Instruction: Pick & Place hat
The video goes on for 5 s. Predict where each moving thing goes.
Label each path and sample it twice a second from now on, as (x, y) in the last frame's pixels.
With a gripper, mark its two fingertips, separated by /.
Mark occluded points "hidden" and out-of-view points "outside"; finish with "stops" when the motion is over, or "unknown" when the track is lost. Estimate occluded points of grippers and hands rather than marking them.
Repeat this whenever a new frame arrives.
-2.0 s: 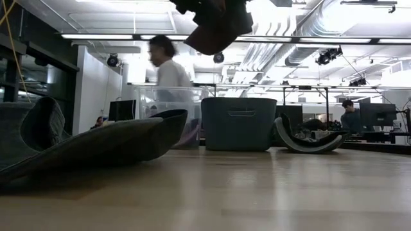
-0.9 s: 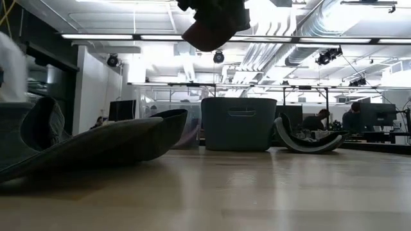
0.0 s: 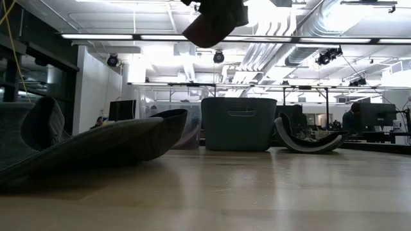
pink visor cap: (209, 21) (205, 20) (203, 19) (207, 18) (207, 19) (204, 17) (196, 11) (184, 4) (185, 16) (180, 43) (176, 63)
robot's left gripper: (208, 1)/(218, 9) (204, 2)/(215, 8) (195, 5)/(202, 10) (196, 6)/(196, 6) (193, 5)/(193, 5) (191, 3)/(191, 3) (186, 1)/(186, 1) outside (164, 10)/(164, 10) (161, 42)/(161, 42) (165, 69)/(165, 69)
robot's right gripper: outside outside outside outside outside outside/(209, 4) (212, 3)/(216, 24) (219, 20)/(224, 39) (222, 21)/(226, 40) (238, 6)/(240, 24) (239, 4)/(241, 22)

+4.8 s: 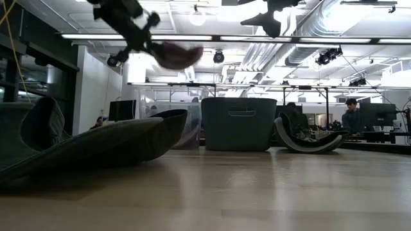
pink visor cap: (177, 55) (175, 77) (172, 96) (167, 105) (164, 110) (164, 110) (164, 110) (165, 113) stops
robot's left gripper: (161, 57)/(161, 57) (163, 80)/(163, 80) (157, 86)/(157, 86) (157, 89)/(165, 83) (153, 86)/(164, 80) (165, 67)/(168, 66) (167, 79)/(167, 79) (161, 90)/(161, 90) (169, 82)/(169, 82) (187, 63)/(187, 63) (208, 48)/(208, 48)
robot's right gripper: (240, 4)/(241, 22) (239, 4)/(241, 23) (239, 7)/(242, 25) (239, 7)/(242, 25) (238, 5)/(241, 23) (238, 7)/(241, 25) (238, 8)/(241, 26) (238, 8)/(241, 26) (238, 8)/(241, 26) outside/(246, 15) (290, 12)/(298, 25)

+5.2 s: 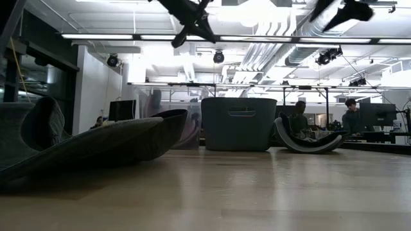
robot's left gripper: (215, 41)/(215, 41) (231, 40)/(231, 40) (239, 36)/(239, 36) (231, 39)/(231, 39) (230, 38)/(230, 38) (230, 38)/(230, 38) (225, 42)/(225, 42) stops
robot's right gripper: (310, 23)/(321, 33) (327, 42)/(339, 48) (309, 54)/(323, 62) (321, 59)/(334, 65) (331, 59)/(339, 63) (289, 61)/(306, 65) (277, 93)/(295, 94) (273, 107)/(290, 108) (276, 119)/(294, 118) (277, 124)/(295, 122) (278, 124)/(290, 124)

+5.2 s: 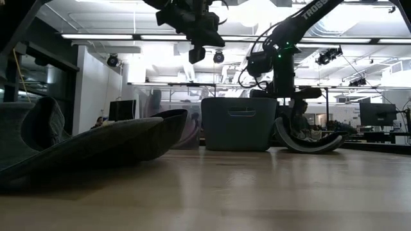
dark visor cap with gray-edged brim: (310, 137) (312, 136) (309, 132) (305, 119) (305, 103) (299, 75) (286, 41) (259, 33) (251, 56) (243, 79) (236, 98)
robot's left gripper: (223, 43)/(223, 43) (223, 44)/(223, 44) (221, 40)/(221, 40) (221, 38)/(221, 38) (220, 38)/(220, 38) (218, 41)/(218, 41) (211, 32)/(211, 32) (187, 27)/(187, 27) (176, 11)/(176, 11) (171, 8)/(171, 8) (170, 9)/(170, 9)
robot's right gripper: (281, 124)/(290, 124) (287, 124)/(288, 124) (289, 110)/(290, 110) (296, 91)/(296, 91) (298, 76)/(298, 76) (292, 53)/(292, 53) (282, 14)/(283, 14) (256, 10)/(256, 10) (236, 34)/(237, 34) (230, 58)/(230, 58) (238, 80)/(238, 80)

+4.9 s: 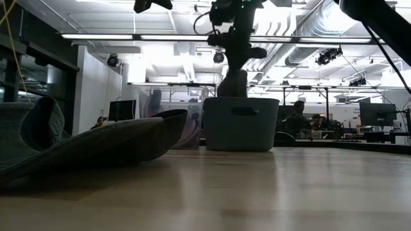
gray plastic basket: (241, 124) (247, 124) (253, 124) (259, 124) stops
robot's left gripper: (171, 9)/(171, 9) (170, 9)/(170, 9) (170, 9)/(170, 9) (170, 9)/(170, 9) (170, 9)/(170, 9) (170, 9)/(170, 9) (170, 9)/(170, 9) (162, 13)/(162, 13) (141, 15)/(141, 15) (112, 17)/(112, 17) (83, 48)/(83, 48)
robot's right gripper: (234, 77)/(234, 77) (240, 89)/(240, 89) (241, 108)/(243, 108) (238, 88)/(242, 89) (246, 94)/(246, 94) (238, 113)/(238, 113) (248, 115)/(248, 115) (247, 64)/(247, 64) (243, 57)/(243, 58) (264, 61)/(264, 61) (272, 69)/(272, 69)

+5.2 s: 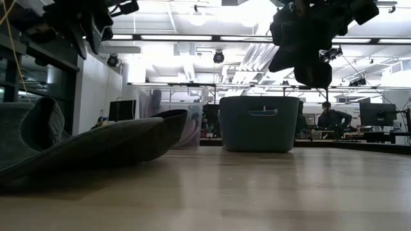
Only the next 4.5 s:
gray denim visor cap: (80, 142) (80, 142) (80, 142) (81, 143) (82, 144) (84, 144) (90, 134) (137, 89) (167, 63) (176, 54)
robot's left gripper: (86, 55)/(94, 52) (36, 84)/(74, 82) (37, 110)/(78, 106) (33, 128)/(78, 124) (45, 129)/(69, 127) (59, 128)/(60, 128) (93, 103)/(93, 103) (143, 55)/(143, 55) (169, 28)/(169, 28) (175, 22)/(175, 22)
robot's right gripper: (273, 68)/(273, 68) (272, 69)/(272, 69) (272, 69)/(272, 69) (272, 68)/(272, 68) (273, 67)/(273, 67) (274, 66)/(274, 66) (275, 65)/(275, 65) (269, 46)/(270, 47) (255, 31)/(257, 39) (247, 18)/(249, 43)

